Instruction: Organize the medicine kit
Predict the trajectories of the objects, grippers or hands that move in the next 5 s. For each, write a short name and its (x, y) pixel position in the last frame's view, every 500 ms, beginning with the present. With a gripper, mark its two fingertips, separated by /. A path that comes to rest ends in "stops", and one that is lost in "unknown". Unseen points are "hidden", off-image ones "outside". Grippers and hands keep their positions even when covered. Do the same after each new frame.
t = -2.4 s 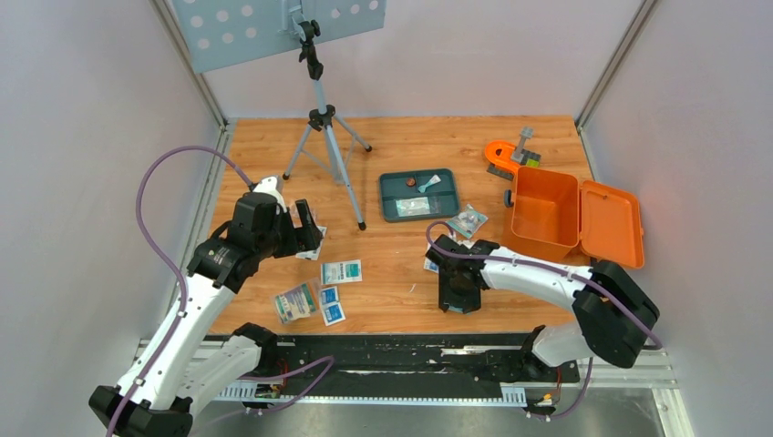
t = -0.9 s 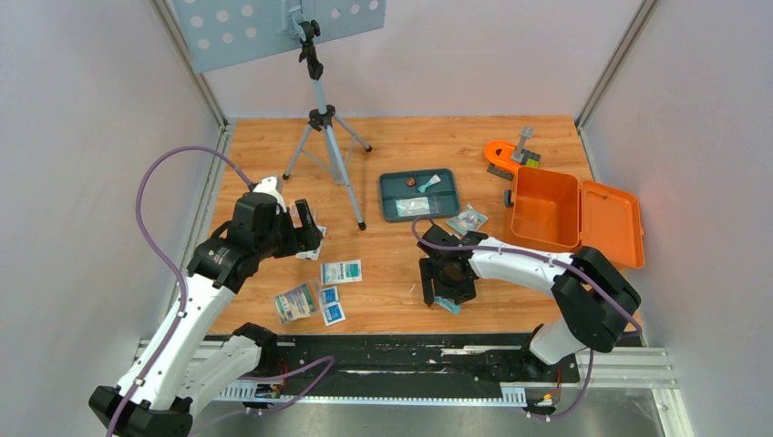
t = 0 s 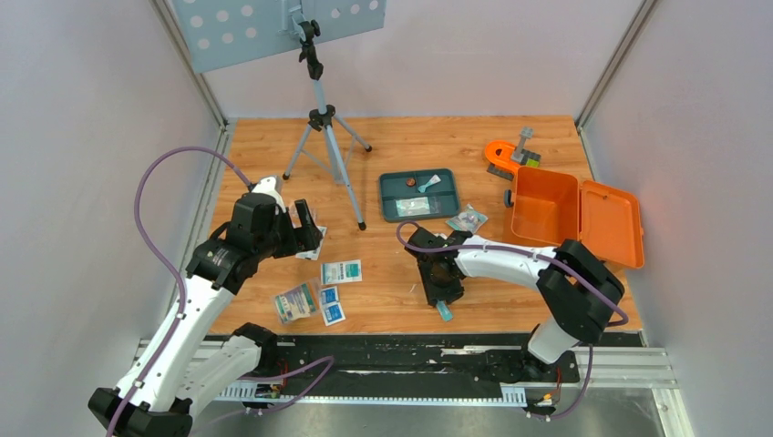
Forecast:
small teal sachet: (443, 310) (443, 298) (437, 203) (429, 184) (430, 181) (436, 182) stops
robot's right gripper: (435, 305)/(446, 302) (438, 299)/(440, 298) (441, 193)/(442, 193) (437, 175)/(438, 176) (436, 171)/(440, 178) (433, 162)/(442, 173) (448, 185)/(462, 191) (445, 247)/(462, 244) (451, 259)/(457, 257) (450, 253)/(457, 252) (451, 262)/(453, 261)

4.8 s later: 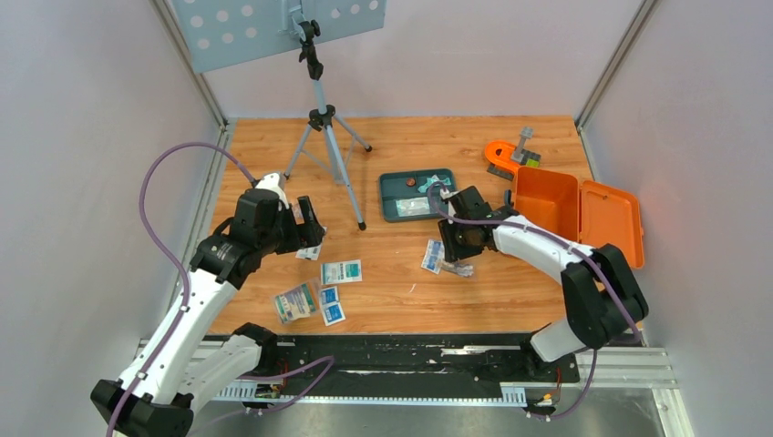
narrow clear plastic packet: (455, 266) (453, 254) (524, 204) (535, 204) (518, 218) stops
robot's right gripper: (447, 259)/(458, 256) (451, 252)/(453, 252) (523, 176)/(524, 176) (541, 194)/(542, 195) (528, 176)/(545, 188) (441, 217)/(459, 223) (427, 241)/(449, 244) (417, 264)/(436, 255) (429, 262)/(440, 255) (432, 257)/(433, 256) (427, 250)/(428, 249)

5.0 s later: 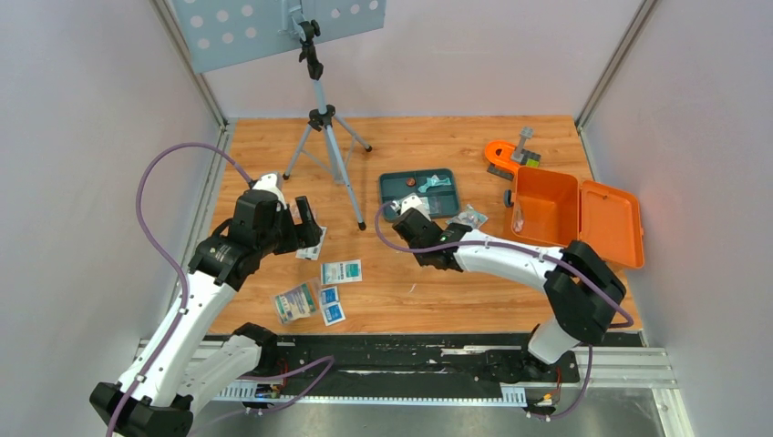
blue and white twin wipe packet: hidden (441, 252) (435, 260) (428, 268) (421, 275) stops
robot's left gripper: (287, 237)/(320, 230) (290, 237)/(322, 230) (306, 247)/(335, 239) (315, 251)/(343, 244) (331, 259)/(356, 252) (386, 272)/(394, 270) (409, 278)/(412, 277) stops
robot's right gripper: (427, 250)/(428, 249) (442, 230)/(463, 232) (432, 234)/(453, 237) (428, 245)/(448, 248) (410, 247)/(429, 251) (425, 249)/(443, 254) (430, 257)/(447, 262) (423, 260)/(438, 266) (419, 263)/(431, 271) stops

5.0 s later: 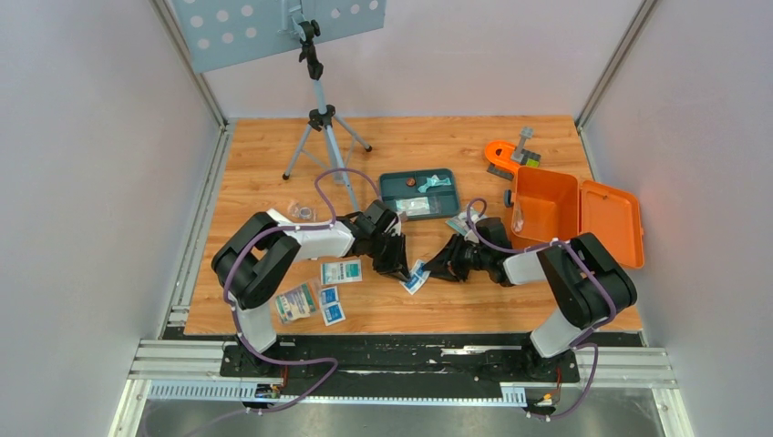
blue and white twin wipe packet: (415, 276) (424, 252) (432, 227) (511, 197) (537, 215) hidden hidden hidden hidden hidden hidden
robot's left gripper: (407, 279)/(410, 279) (392, 275)/(414, 275) (379, 236)/(409, 241) (359, 231)/(390, 235) (350, 228)/(381, 230) (338, 227)/(369, 227) (328, 226)/(360, 224) stops
robot's right gripper: (422, 267)/(426, 271) (424, 263)/(425, 263) (434, 223)/(435, 224) (526, 185)/(527, 186) (547, 189)/(552, 197) (511, 167)/(532, 176) (453, 230)/(470, 224) (459, 232)/(470, 227) (465, 223)/(466, 222) (473, 185)/(474, 185) (542, 160)/(544, 160)

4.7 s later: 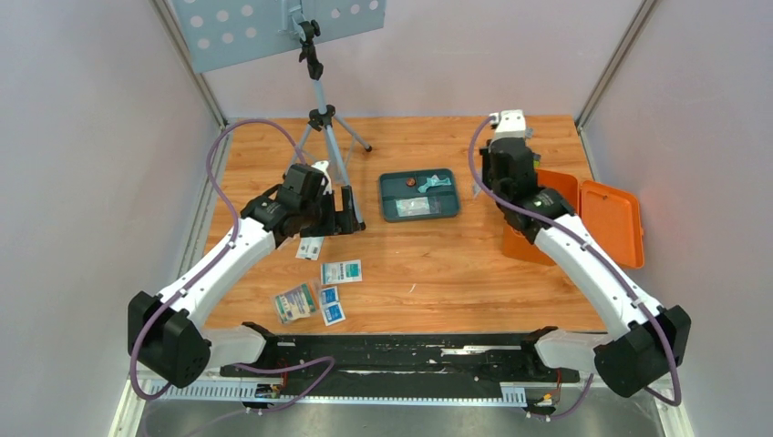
long white printed packet: (312, 243) (312, 243) (312, 243) (312, 243) (312, 243) hidden (312, 243) (314, 244) (317, 254) (319, 261) (324, 264)
robot's left gripper: (328, 230)/(359, 227) (327, 230)/(358, 227) (325, 230)/(357, 227) (321, 232)/(353, 229) (303, 259)/(330, 254) (296, 259)/(321, 252) (298, 238)/(325, 230) (308, 233)/(332, 224) (315, 245)/(344, 237) (304, 247)/(335, 241) (307, 262)/(338, 256)
robot's right gripper: (495, 163)/(497, 163) (558, 171)/(559, 172) (556, 199)/(558, 201) (521, 169)/(540, 179) (433, 208)/(451, 211) (413, 231)/(429, 234) stops

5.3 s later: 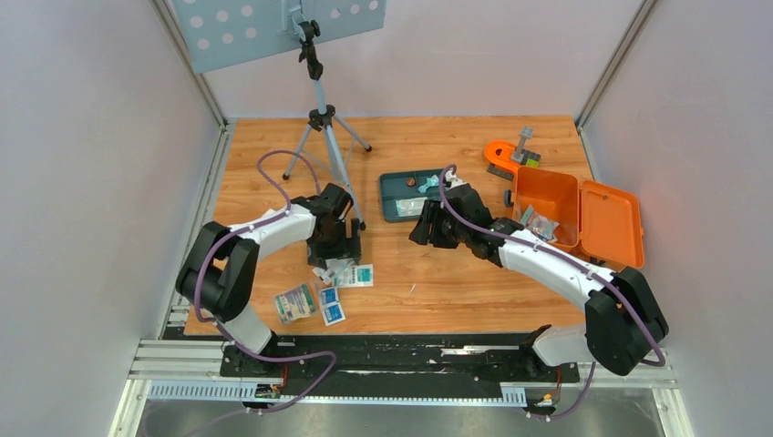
long white printed packet: (333, 267) (356, 268) (372, 268) (374, 268) (385, 270) (388, 271) (388, 271) (392, 264) (401, 248) (516, 180) (539, 199)
white and teal packet: (353, 276) (375, 279) (390, 281) (390, 281) (392, 283) stops
robot's left gripper: (328, 267)/(359, 263) (370, 265)/(397, 263) (333, 256)/(360, 248) (342, 270)/(366, 263) (375, 270)/(397, 263) (373, 271)/(391, 263) (372, 269)/(382, 264) (378, 268)/(384, 266) (367, 270)/(378, 266) (347, 247)/(363, 245) (324, 247)/(345, 243)
robot's right gripper: (411, 237)/(427, 239) (418, 240)/(434, 242) (388, 261)/(408, 254) (403, 259)/(424, 257) (413, 261)/(429, 270) (400, 257)/(411, 266) (392, 260)/(400, 268) (388, 262)/(393, 267) (400, 251)/(400, 252) (516, 179)/(517, 179) (543, 196)/(545, 197)

